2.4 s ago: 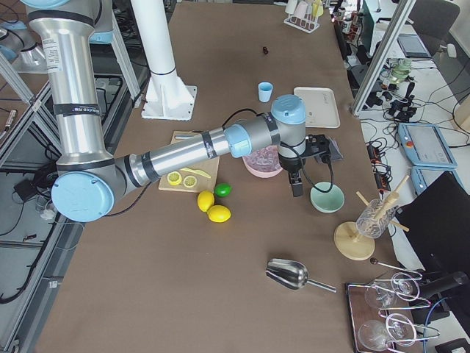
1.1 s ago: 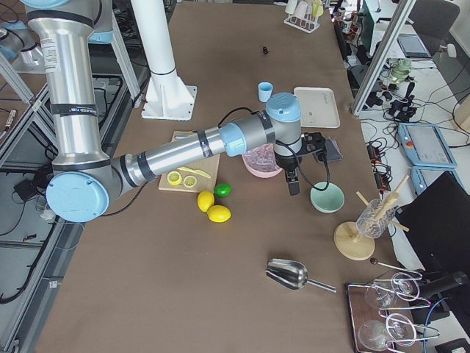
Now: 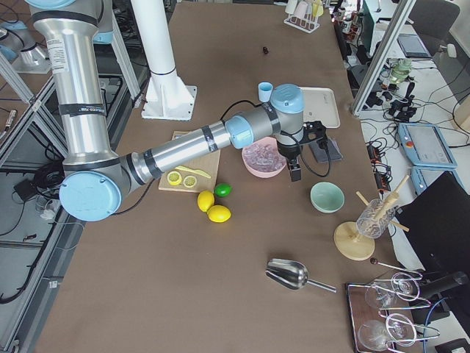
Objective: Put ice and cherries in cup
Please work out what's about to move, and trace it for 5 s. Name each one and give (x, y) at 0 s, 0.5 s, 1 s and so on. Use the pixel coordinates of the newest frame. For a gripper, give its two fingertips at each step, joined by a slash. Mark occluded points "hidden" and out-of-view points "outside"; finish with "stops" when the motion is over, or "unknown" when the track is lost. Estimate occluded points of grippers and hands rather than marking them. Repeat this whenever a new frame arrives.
clear ice cube: (268, 164) (268, 164) (268, 164) (268, 164) (268, 164) (268, 164) (268, 163) (267, 162) (267, 161) (269, 151) (273, 136)
robot's right gripper: (288, 159)/(294, 181) (287, 137)/(292, 156) (273, 128)/(278, 145) (263, 136)/(267, 151) (263, 143)/(268, 157) (263, 152)/(269, 166) (263, 153)/(268, 166) (264, 155)/(265, 160) (264, 158)/(265, 162) (267, 153)/(268, 158) (274, 137)/(275, 142)

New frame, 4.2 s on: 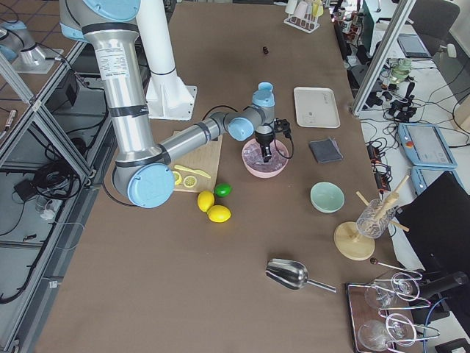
clear ice cube: (267, 161) (270, 146) (274, 131) (271, 111) (266, 88) hidden hidden hidden hidden hidden hidden
robot's right gripper: (264, 157)/(266, 161) (269, 150)/(270, 154) (276, 129)/(277, 133) (271, 102)/(272, 106) (267, 84)/(267, 88) (269, 78)/(270, 83) (268, 76)/(269, 80) (267, 72)/(269, 82) (271, 70)/(274, 85) (276, 93)/(279, 110) (272, 120)/(275, 138)

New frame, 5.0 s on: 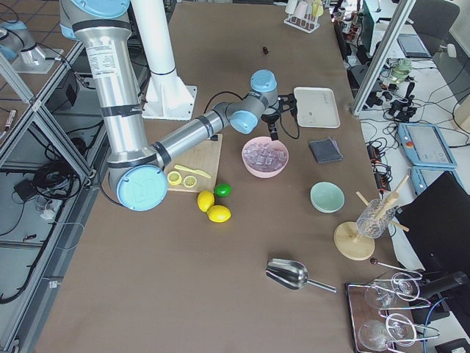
clear ice cube: (258, 164) (258, 164) (258, 164) (258, 164) (258, 164) (258, 164) (258, 164) (262, 143) (266, 121) (270, 100) (268, 91)
robot's right gripper: (272, 121)/(275, 139) (267, 145)/(269, 162) (264, 146)/(266, 161) (260, 150)/(262, 162) (257, 154)/(259, 164) (256, 156)/(258, 166) (256, 159)/(257, 164) (259, 156)/(260, 160) (270, 127)/(271, 131) (269, 96)/(269, 100) (264, 82)/(265, 86)

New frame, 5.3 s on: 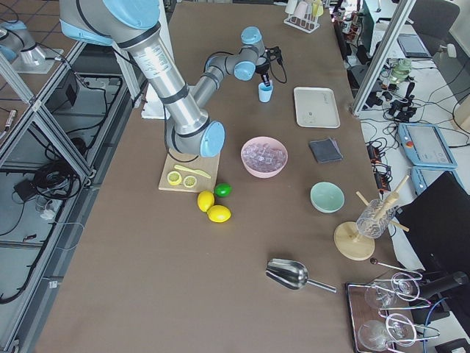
robot's right gripper: (267, 82)/(268, 86) (265, 82)/(266, 86) (262, 81)/(264, 86) (264, 72)/(268, 85) (271, 89)/(275, 104) (269, 114)/(273, 130) (268, 140)/(270, 156) (266, 149)/(267, 163) (262, 152)/(263, 166) (259, 154)/(261, 165) (259, 156)/(260, 163)

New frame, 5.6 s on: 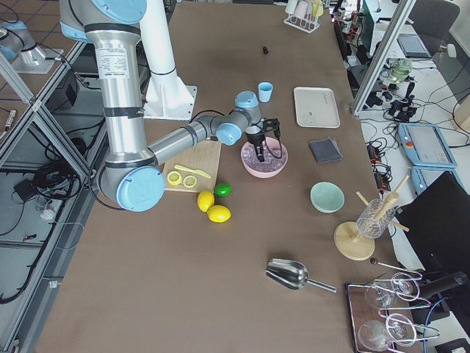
clear ice cube: (261, 160) (267, 150) (274, 120) (271, 99) (269, 84) hidden hidden hidden hidden hidden hidden
robot's left gripper: outside outside outside outside outside outside outside outside outside (283, 5)/(282, 11) (281, 16)/(279, 22)
robot's right gripper: (261, 155)/(262, 161) (267, 146)/(268, 152) (274, 115)/(275, 121) (271, 91)/(273, 96) (268, 78)/(270, 83) (271, 77)/(273, 82) (267, 77)/(271, 84) (269, 72)/(275, 85) (289, 84)/(294, 99) (308, 106)/(312, 126) (310, 140)/(316, 161)

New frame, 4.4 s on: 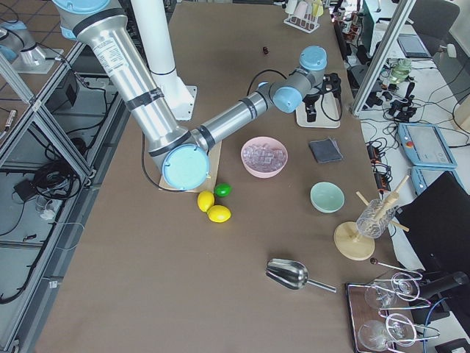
dark red cherry: (264, 49) (264, 49) (264, 49) (264, 49) (264, 49) (264, 50) (265, 49) (268, 47) (270, 45) (274, 43) (280, 43)
dark red cherry: (266, 51) (266, 51) (266, 51) (266, 51) (266, 51) (266, 51) (266, 52) (268, 52) (270, 52) (274, 53) (279, 54)
robot's left gripper: (284, 4)/(283, 9) (281, 15)/(280, 21) (278, 22)/(275, 28) (273, 35)/(269, 41) (269, 45)/(264, 51) (268, 46)/(262, 52) (266, 48)/(261, 54) (264, 52)/(262, 55) (267, 49)/(265, 51) (277, 42)/(276, 44) (283, 41)/(282, 42)
robot's right gripper: (306, 103)/(310, 122) (311, 137)/(317, 158) (300, 162)/(308, 183) (298, 167)/(305, 188) (300, 168)/(308, 189) (301, 170)/(309, 191) (301, 171)/(309, 192) (302, 172)/(310, 193) (302, 172)/(310, 193) (300, 174)/(307, 195) (291, 184)/(297, 205)

